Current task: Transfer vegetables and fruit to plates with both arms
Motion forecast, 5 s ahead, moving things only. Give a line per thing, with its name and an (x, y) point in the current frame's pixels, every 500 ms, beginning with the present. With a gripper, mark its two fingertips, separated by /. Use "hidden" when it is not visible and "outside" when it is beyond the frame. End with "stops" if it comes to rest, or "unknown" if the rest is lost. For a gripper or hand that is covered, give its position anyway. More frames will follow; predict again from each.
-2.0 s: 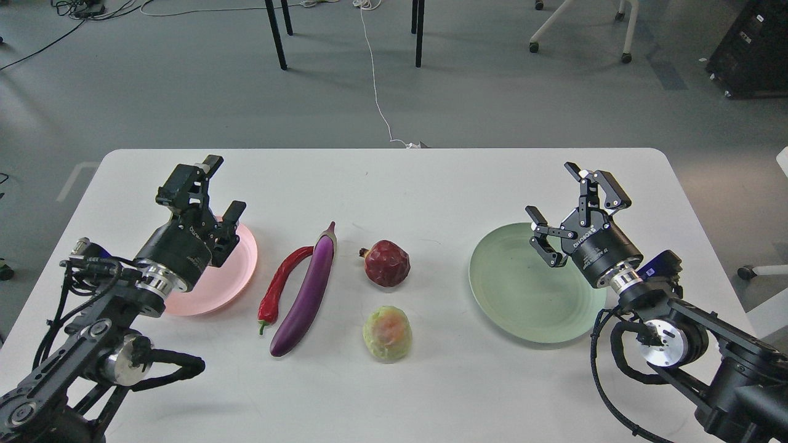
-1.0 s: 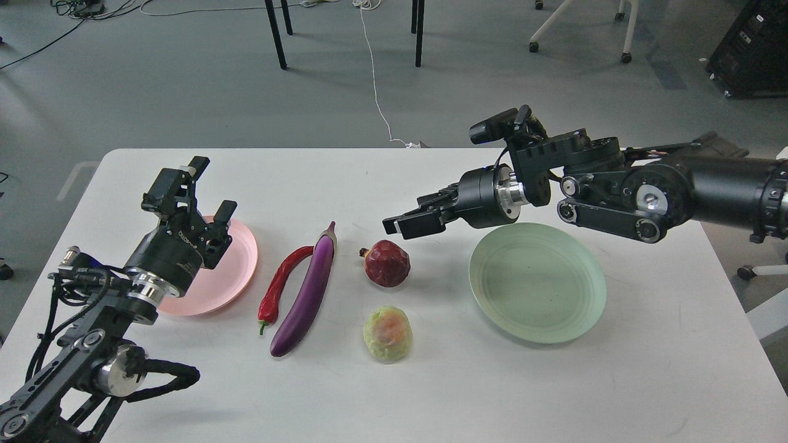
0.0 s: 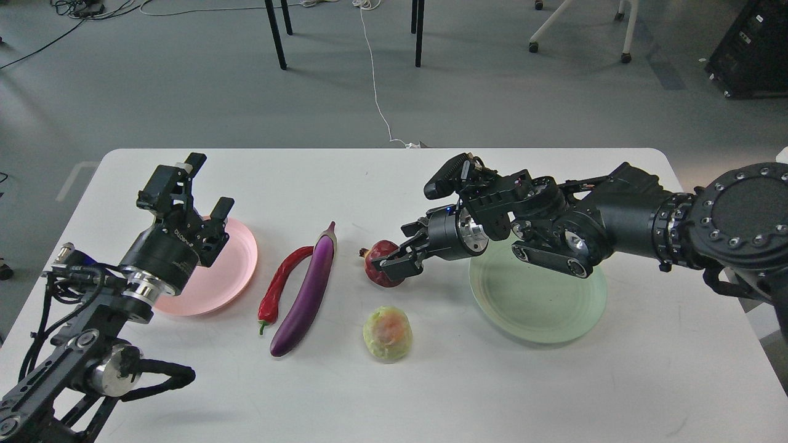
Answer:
dark red pomegranate: (387, 263) (384, 265) (445, 251) (505, 237) (544, 244) (556, 263) (554, 262) hidden hidden (548, 257) hidden
yellow-green peach: (387, 333) (387, 333) (387, 333) (387, 333) (387, 333) (387, 333) (387, 333) (386, 334) (383, 335) (415, 275) (517, 269)
robot's right gripper: (377, 266)/(404, 237) (382, 273)/(398, 256) (375, 254)/(388, 240) (491, 213)/(503, 198) (542, 256)/(563, 234) (492, 257)/(517, 226) (393, 327)/(415, 290) (377, 349)/(397, 312) (378, 339)/(388, 319) (397, 280)/(408, 262) (518, 278)/(531, 258)

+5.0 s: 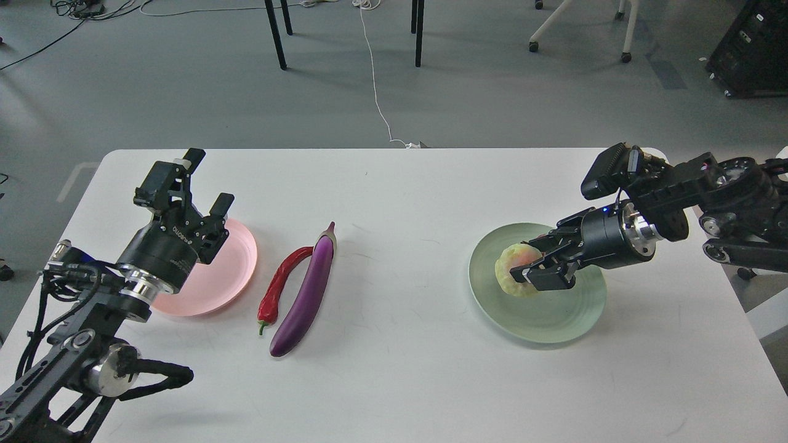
yellow-green peach: (520, 269) (543, 303) stops
red chili pepper: (280, 284) (280, 284) (280, 284) (280, 284) (280, 284) (280, 284) (274, 283) (272, 267) (240, 250) (213, 259) (188, 267)
robot's left gripper: (205, 153)/(235, 195) (203, 151)/(233, 193) (190, 119)/(214, 159) (322, 240)/(293, 216) (299, 269)/(277, 245) (293, 281)/(275, 259) (287, 274)/(282, 269) (289, 266)/(286, 262) (223, 234)/(215, 226) (212, 247)/(182, 227) (325, 277)/(301, 250)
robot's right gripper: (519, 279)/(532, 259) (526, 288)/(550, 257) (494, 125)/(500, 164) (586, 145)/(552, 190) (589, 146)/(554, 191) stops

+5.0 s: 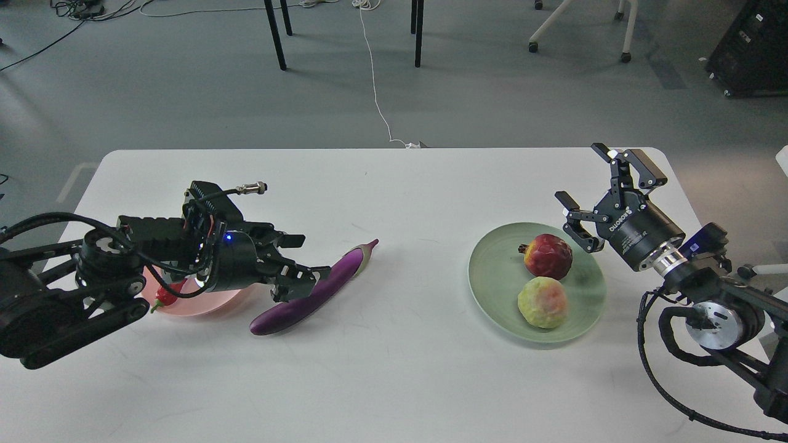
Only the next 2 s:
long purple eggplant: (314, 290) (314, 290) (310, 281) (228, 267) (205, 270)
robot's left gripper: (323, 274)/(298, 248) (328, 300)/(311, 280) (313, 292)/(310, 289) (236, 279)/(229, 274) (218, 289)/(185, 269)

